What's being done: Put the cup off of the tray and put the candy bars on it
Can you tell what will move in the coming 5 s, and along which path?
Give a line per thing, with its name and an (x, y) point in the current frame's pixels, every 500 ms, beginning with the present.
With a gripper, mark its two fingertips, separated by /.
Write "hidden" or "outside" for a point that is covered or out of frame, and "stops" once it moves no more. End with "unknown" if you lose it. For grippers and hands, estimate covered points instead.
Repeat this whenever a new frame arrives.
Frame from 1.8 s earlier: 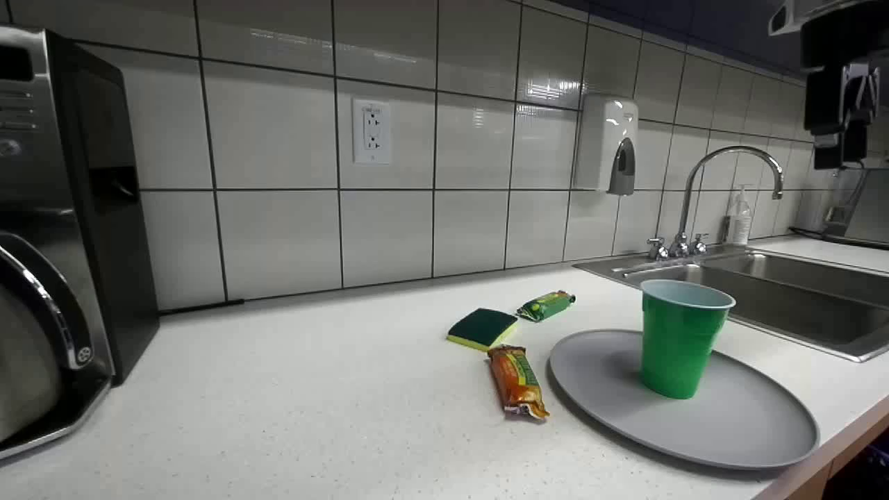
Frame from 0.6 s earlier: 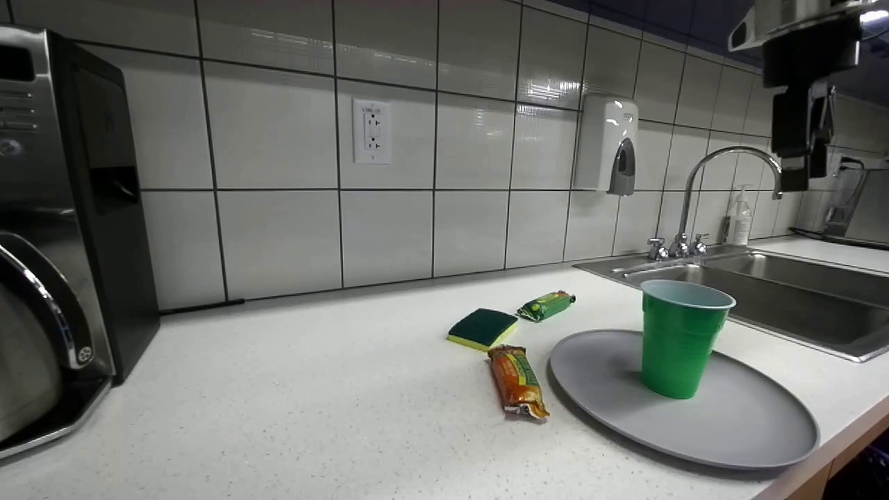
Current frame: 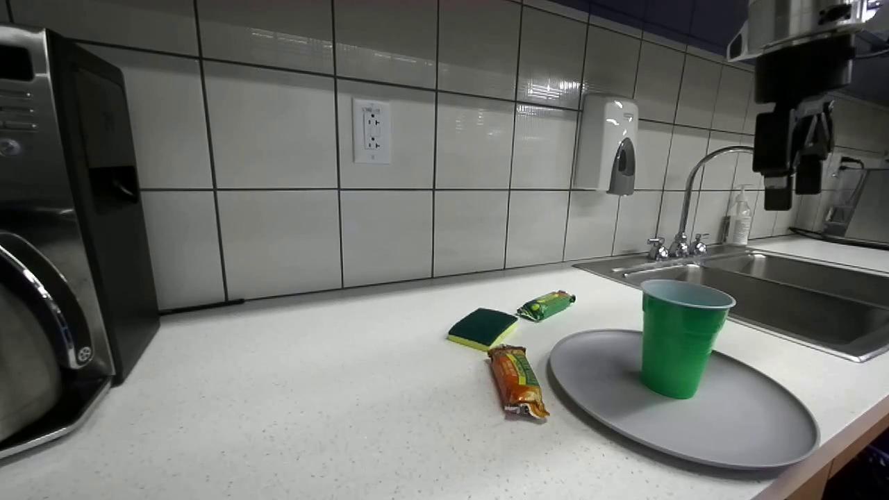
gripper: (803, 193)/(781, 209) (789, 193)/(763, 209) (793, 197)/(766, 212) (807, 199)/(781, 215) (809, 201)/(783, 216) (809, 201)/(783, 216) (807, 201)/(780, 217) (790, 204)/(764, 221) (775, 233)/(748, 249) (749, 251)/(721, 268) (737, 270)/(709, 288)

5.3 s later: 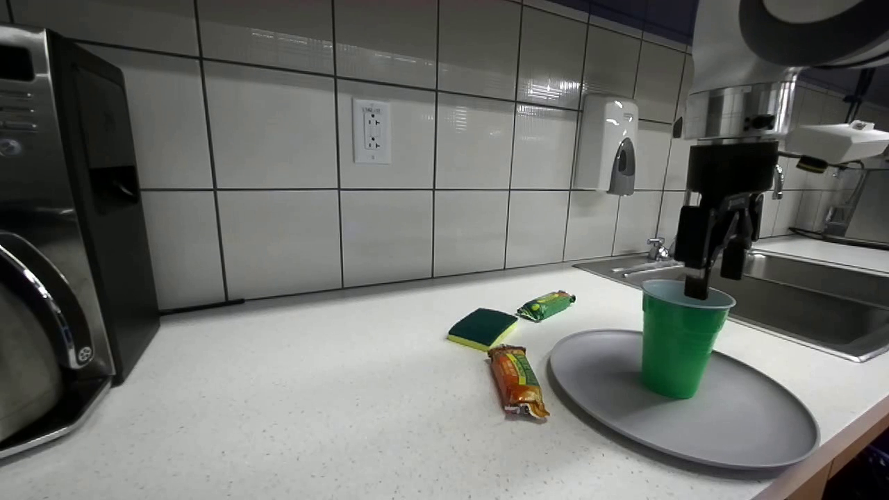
green plastic cup: (682, 336) (682, 336) (682, 336) (678, 333) (670, 328) (670, 291) (702, 268) (742, 254) (771, 252) (783, 260) (782, 276)
gripper: (727, 278)/(699, 297) (716, 288)/(687, 306) (706, 297)/(683, 310) (697, 307)/(691, 310) (689, 305)/(688, 306) (683, 269)/(681, 269) (713, 242)/(712, 242) (763, 237)/(761, 237) (792, 235)/(791, 235) (806, 244)/(805, 244) (801, 259)/(800, 259)

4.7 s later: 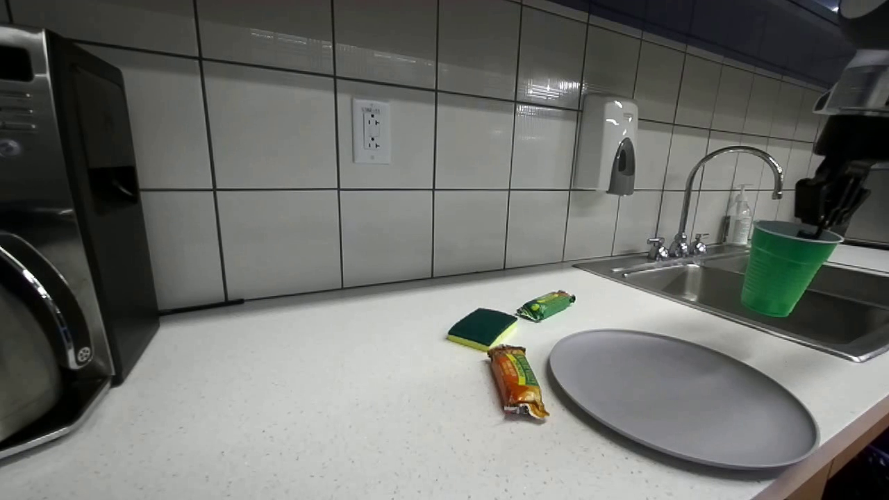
green plastic cup: (785, 267) (780, 284) (781, 292) (782, 300) (783, 308) stops
gripper: (805, 250)/(804, 250) (799, 267)/(798, 267) (794, 282)/(793, 282) (801, 287)/(789, 290) (814, 270)/(786, 275) (803, 240)/(773, 244) (773, 220)/(740, 223) (735, 220)/(695, 224) (699, 227)/(652, 229) (676, 231)/(626, 233) (675, 232)/(625, 234)

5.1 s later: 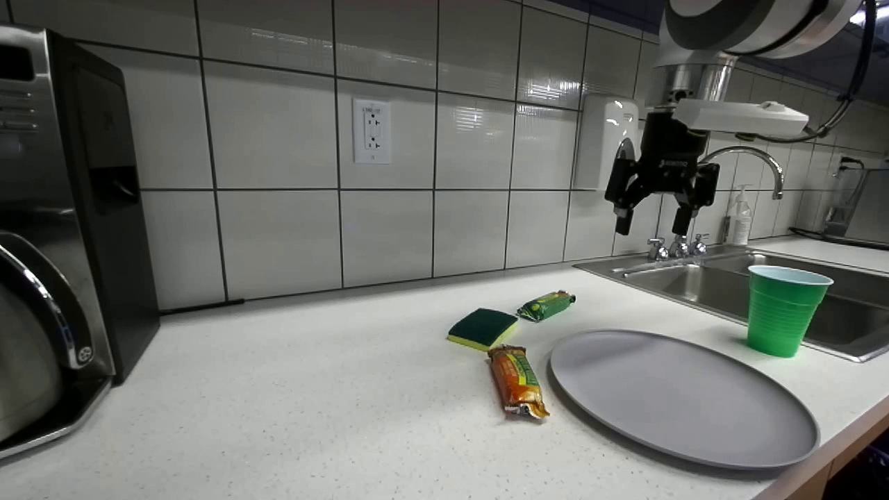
gripper: (675, 233)/(625, 235) (655, 237)/(603, 237) (626, 241)/(573, 241) (608, 248)/(556, 246) (596, 255)/(545, 251) (586, 262)/(537, 255) (577, 270)/(530, 261) (573, 277)/(527, 270) (566, 288)/(521, 280) (562, 293)/(518, 285) (563, 296)/(518, 287)

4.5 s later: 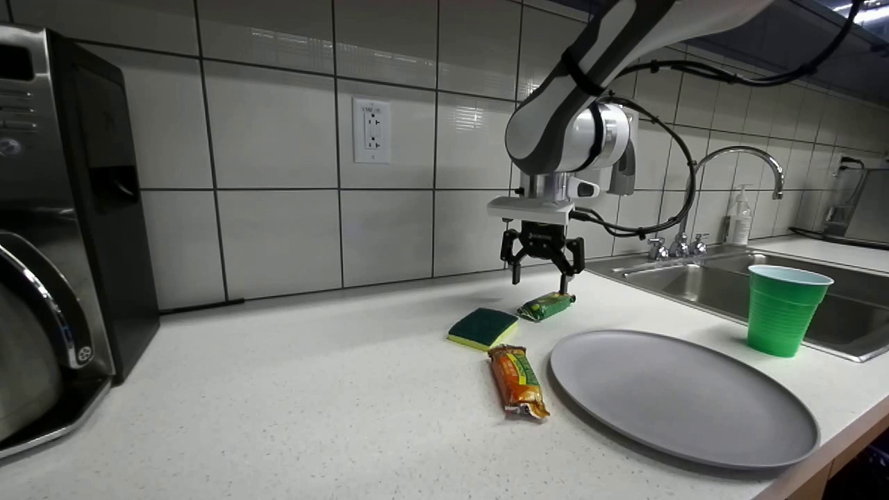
green candy bar: (546, 306) (546, 306) (546, 306) (547, 306) (547, 306) (550, 291) (562, 288) (582, 304) (595, 321) (602, 338) (608, 355)
gripper: (562, 293)/(517, 285) (563, 297)/(519, 288) (570, 308)/(524, 299) (566, 309)/(529, 302) (557, 309)/(538, 306) (558, 296)/(539, 292) (573, 292)/(552, 288) (595, 307)/(570, 304) (620, 328)/(592, 325) (628, 346)/(599, 342) (638, 346)/(590, 340)

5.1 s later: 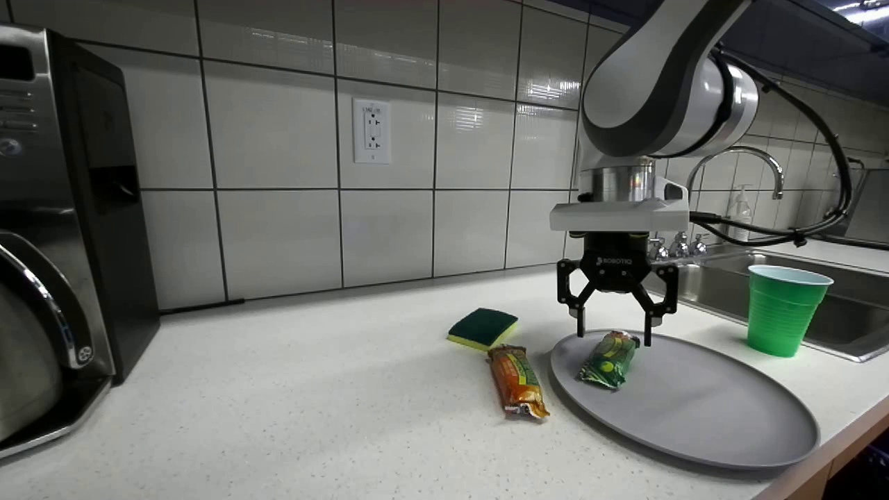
orange candy bar: (517, 382) (517, 382) (517, 382) (517, 382) (517, 382) (517, 382) (517, 382) (517, 382) (517, 382) (509, 382) (497, 378)
gripper: (644, 344)/(585, 337) (642, 336)/(571, 329) (609, 330)/(539, 325) (584, 323)/(516, 321) (562, 334)/(496, 335) (545, 349)/(479, 352) (537, 355)/(472, 359) (530, 359)/(465, 362) (524, 362)/(460, 364) (511, 371)/(465, 371) (502, 369)/(472, 369)

